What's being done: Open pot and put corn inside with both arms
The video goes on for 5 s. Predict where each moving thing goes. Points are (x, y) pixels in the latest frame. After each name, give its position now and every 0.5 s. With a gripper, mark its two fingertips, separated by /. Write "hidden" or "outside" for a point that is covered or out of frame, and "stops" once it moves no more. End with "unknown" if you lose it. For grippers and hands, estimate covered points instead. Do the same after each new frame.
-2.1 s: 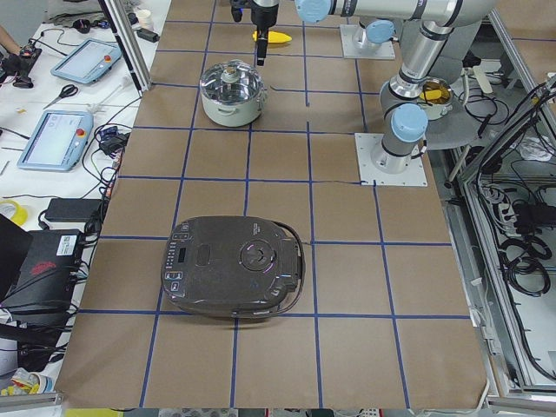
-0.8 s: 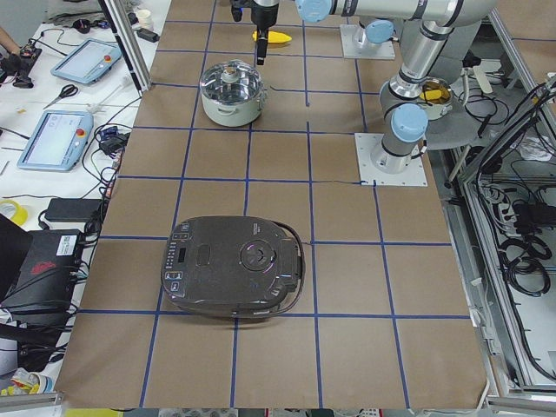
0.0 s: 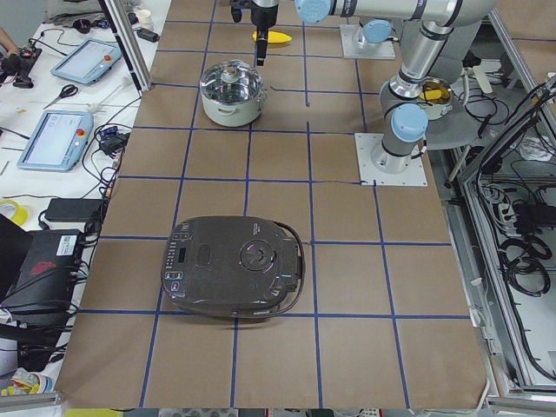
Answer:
robot's right gripper: outside outside outside (257, 5)/outside (257, 24)/(258, 13) (265, 32)/(266, 20) (267, 36)/(268, 24) (268, 39)/(269, 27) (268, 40)/(269, 29) (269, 42)/(270, 30) (270, 45)/(271, 32)

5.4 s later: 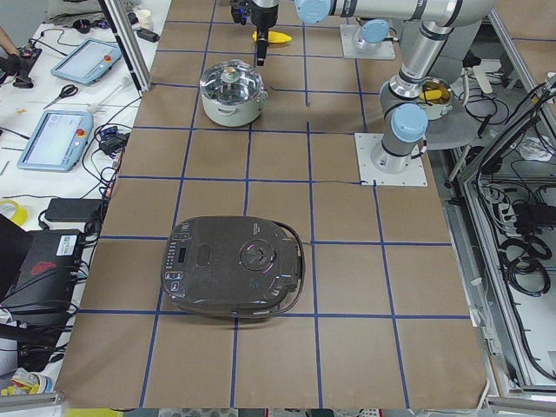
yellow corn cob: (272, 37) (268, 34) hidden hidden hidden hidden (247, 15) stops
robot's right gripper: (268, 48)/(269, 37) (264, 43)/(264, 38) (253, 29)/(254, 23) (248, 14)/(249, 10) (247, 21)/(248, 17) (244, 24)/(245, 21) stops

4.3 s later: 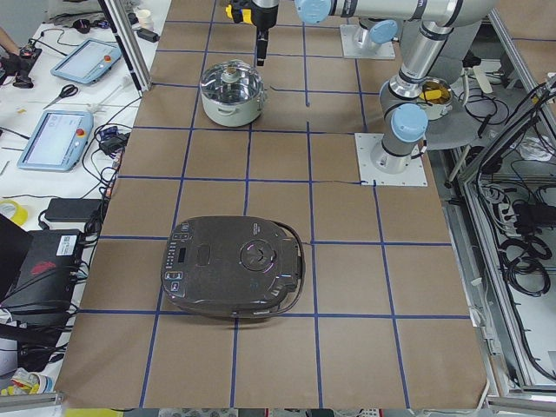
yellow corn cob: (247, 15) (247, 15) (247, 15) (248, 15) hidden hidden hidden hidden hidden hidden (228, 59)
glass pot lid: (231, 81) (231, 81) (231, 81) (231, 81) (231, 81) (231, 81) (230, 76) (228, 65) (232, 87) (238, 118) (244, 149)
robot's left gripper: (260, 67)/(260, 50) (260, 67)/(260, 49) (259, 71)/(259, 53) (245, 79)/(243, 62) (230, 78)/(230, 62) (226, 83)/(227, 67) (231, 82)/(231, 72) (228, 69)/(228, 61) (237, 57)/(237, 48) (245, 90)/(246, 80) (244, 143)/(247, 132)
robot's right gripper: (242, 25)/(244, 21) (242, 25)/(243, 22) (242, 25)/(243, 21) (241, 23)/(242, 19) (242, 21)/(243, 17) (242, 22)/(243, 18) (242, 22)/(243, 19) (241, 20)/(242, 17) (235, 23)/(237, 19) (225, 45)/(228, 41) (222, 65)/(223, 62)

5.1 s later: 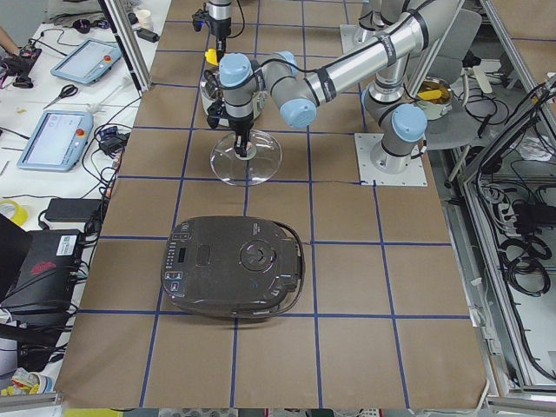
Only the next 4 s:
yellow corn cob: (228, 59) (230, 73) (231, 86) (232, 93) stops
glass pot lid: (246, 157) (246, 165) (245, 173) stops
robot's left gripper: (244, 154)/(246, 143) (243, 168)/(245, 158) (243, 175)/(245, 165) (242, 176)/(245, 162) (240, 146)/(246, 127) (247, 80)/(251, 63) (257, 58)/(260, 42) (254, 56)/(259, 40) (251, 56)/(256, 40)
robot's right gripper: (223, 70)/(224, 66) (227, 78)/(226, 72) (228, 76)/(225, 64) (230, 40)/(229, 27) (245, 3)/outside outside outside stops

